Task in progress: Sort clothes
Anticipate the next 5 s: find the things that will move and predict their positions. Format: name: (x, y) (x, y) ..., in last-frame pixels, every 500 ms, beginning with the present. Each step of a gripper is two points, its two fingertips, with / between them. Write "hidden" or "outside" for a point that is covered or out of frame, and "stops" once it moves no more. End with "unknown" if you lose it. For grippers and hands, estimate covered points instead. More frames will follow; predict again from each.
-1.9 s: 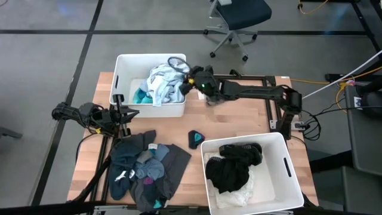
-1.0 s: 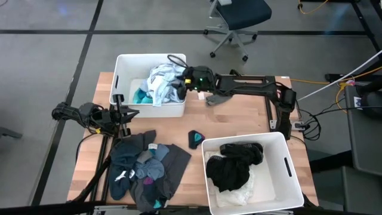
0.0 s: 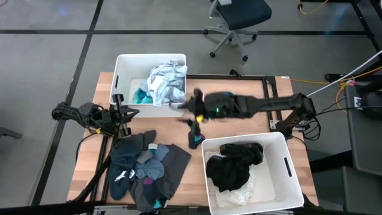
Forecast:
gray sock with blue toe: (218, 98) (218, 98) hidden hidden (218, 98) (218, 98) (218, 98) (217, 98) (213, 99) (207, 101) (200, 104)
robot's right gripper: (176, 118)/(178, 106) (178, 130)/(181, 118) (197, 95)/(203, 87) (203, 103)/(209, 96) (207, 109)/(213, 101) (209, 111)/(214, 104) (209, 108)/(214, 101) (212, 104)/(212, 104) (213, 104)/(213, 104) (207, 102)/(207, 102) (198, 107)/(199, 107)

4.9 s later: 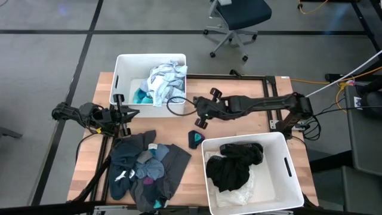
gray sock with blue toe: (202, 103) (195, 109) (193, 110) (184, 101) (178, 89) (175, 86) stops
robot's right gripper: (199, 106)/(199, 106) (196, 112)/(196, 112) (193, 113)/(194, 112) (185, 105)/(186, 104) (174, 80)/(174, 79) (173, 91)/(174, 89) (174, 93)/(178, 85) (186, 122)/(188, 112) (186, 126)/(189, 118) (192, 134)/(195, 127) (194, 140)/(197, 133)

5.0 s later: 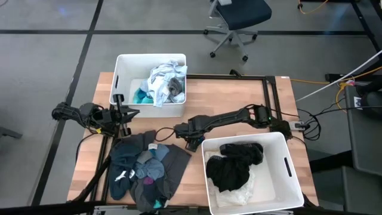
navy sock with teal heel: (196, 139) (196, 139) (195, 137) (185, 120) (175, 103) (166, 90) (164, 92) stops
robot's left gripper: (139, 111)/(139, 112) (139, 111)/(139, 112) (139, 111)/(139, 112) (139, 111)/(139, 112) (139, 111)/(139, 112) (139, 111)/(139, 111) (139, 111)/(139, 111) (139, 110)/(139, 110) (140, 104)/(141, 109) (152, 107)/(153, 116) (167, 120)/(167, 131)
robot's right gripper: (194, 140)/(197, 133) (192, 141)/(194, 136) (191, 138)/(191, 137) (176, 123)/(176, 123) (163, 92)/(163, 92) (168, 89)/(168, 88) (163, 90)/(164, 89) (166, 91)/(170, 82) (183, 116)/(184, 105) (201, 117)/(203, 106) (203, 116)/(204, 104)

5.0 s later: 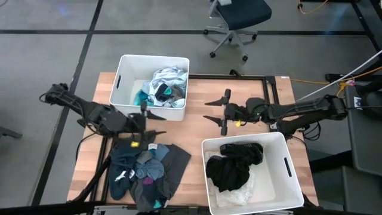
gray sock with blue toe: (146, 156) hidden hidden hidden hidden (152, 111) (145, 83) (142, 68) (145, 70) hidden hidden
robot's left gripper: (167, 120)/(167, 131) (160, 147)/(161, 156) (150, 152)/(152, 161) (148, 156)/(148, 159) (155, 151)/(155, 151) (152, 104)/(152, 105) (139, 72)/(140, 72) (142, 67)/(142, 68) (144, 68)/(144, 69) (142, 66)/(148, 71) (158, 90)/(162, 98)
robot's right gripper: (203, 116)/(204, 104) (207, 123)/(206, 111) (206, 121)/(205, 109) (204, 122)/(204, 110) stops

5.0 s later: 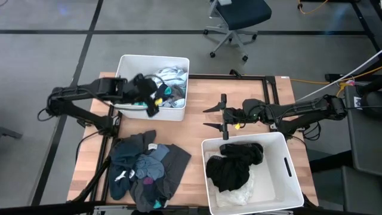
slate blue sock: (150, 167) (150, 167) (150, 167) (150, 167) (150, 167) (150, 167) (151, 167) (155, 166) (158, 156) (162, 116) (149, 91)
robot's left gripper: (158, 90)/(162, 98) (159, 125)/(160, 134) (154, 152)/(154, 161) (149, 160)/(149, 168) (146, 162)/(146, 170) (146, 165)/(146, 167) (146, 165)/(146, 166) (153, 163)/(153, 163) (163, 151)/(163, 151) (161, 113)/(161, 114) (145, 80)/(146, 80)

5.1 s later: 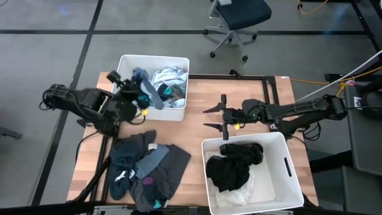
slate blue sock: (147, 85) (134, 71) (135, 78) hidden hidden (143, 96) stops
robot's left gripper: (142, 75)/(142, 76) (133, 64)/(134, 65) (135, 69)/(137, 71) (144, 83)/(149, 89) (161, 105)/(163, 113) (161, 137)/(162, 145) (158, 153)/(157, 161) (153, 154)/(153, 161) (155, 155)/(155, 162) (155, 158)/(155, 159) (156, 159)/(156, 159)

